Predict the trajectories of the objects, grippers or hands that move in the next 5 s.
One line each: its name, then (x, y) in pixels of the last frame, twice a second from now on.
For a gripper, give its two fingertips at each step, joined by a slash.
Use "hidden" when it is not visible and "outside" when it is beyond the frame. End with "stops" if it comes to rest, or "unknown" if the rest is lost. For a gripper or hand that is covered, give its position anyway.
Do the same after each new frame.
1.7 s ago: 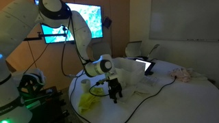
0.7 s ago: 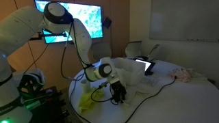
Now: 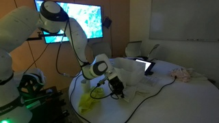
white cloth: (132, 92) (128, 89) (121, 82) (114, 74) (106, 68) (97, 67) (90, 67) (90, 75) (91, 80) stops
gripper: (123, 97)/(123, 97) (122, 86)/(122, 85) (119, 72)/(119, 71) (114, 59)/(114, 59) (106, 52)/(106, 52) (97, 52)/(97, 52) (90, 53)/(90, 53) (88, 54)/(87, 53) (87, 59)/(85, 57) (81, 66)/(78, 64) (75, 68)/(72, 66)

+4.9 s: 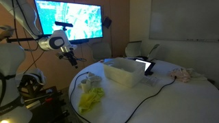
gripper: (77, 68)/(73, 66) (74, 71)/(70, 69) (80, 75)/(76, 74) (83, 79)/(79, 78) (83, 83)/(78, 81) (83, 85)/(79, 83) (85, 85)/(81, 83) (86, 87)/(83, 85) (86, 86)/(85, 86) (87, 81)/(87, 81) (91, 74)/(91, 74)

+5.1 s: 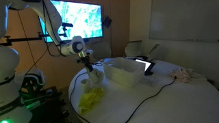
white cloth: (95, 77) (95, 73) (96, 71) (99, 66) (105, 58) (110, 53) (113, 48) (116, 45) (118, 45) hidden hidden
small grey object: hidden hidden (101, 82) (103, 82) (105, 81) stops
gripper: (91, 72)/(91, 72) (93, 64)/(93, 64) (93, 55)/(93, 55) (97, 48)/(97, 48) (104, 39)/(104, 39) (111, 33)/(111, 33) (115, 29)/(115, 29) (118, 28)/(118, 28) (118, 27)/(118, 27) (119, 39)/(119, 38) (118, 46)/(120, 44)

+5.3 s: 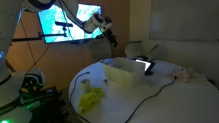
gripper: (116, 46)/(117, 45) (110, 55)/(109, 55) (104, 68)/(101, 67) (102, 73)/(97, 73) (102, 78)/(95, 78) (103, 78)/(97, 78) (103, 77)/(97, 78) (106, 79)/(100, 80) (110, 79)/(104, 80) (111, 80)/(105, 80) (112, 82)/(106, 79)

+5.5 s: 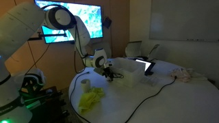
small grey object: (109, 81) (109, 81) (109, 81) (109, 81) (109, 81) (109, 81) (109, 81) (109, 81) (109, 81) (108, 81) (102, 78)
gripper: (112, 80)/(107, 78) (112, 81)/(107, 78) (111, 82)/(105, 80) (110, 82)/(105, 80) (113, 80)/(107, 78) (112, 81)/(107, 79) (111, 83)/(107, 81) (111, 83)/(108, 82) (110, 83)/(110, 82) (109, 82)/(108, 82) (102, 80)/(102, 80)

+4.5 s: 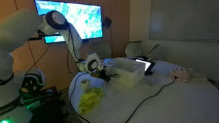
small grey object: (107, 81) (102, 78) (99, 74) (92, 74) (87, 78) (86, 79) (87, 79) (87, 79) (87, 82) stops
gripper: (108, 82)/(107, 82) (102, 80)/(101, 80) (100, 76)/(99, 76) (94, 76)/(93, 76) (88, 79)/(88, 79) (87, 80)/(87, 80) (88, 80)/(88, 80) (89, 80)/(88, 80) (89, 79)/(88, 79) (91, 78)/(87, 78) (92, 76)/(87, 75)

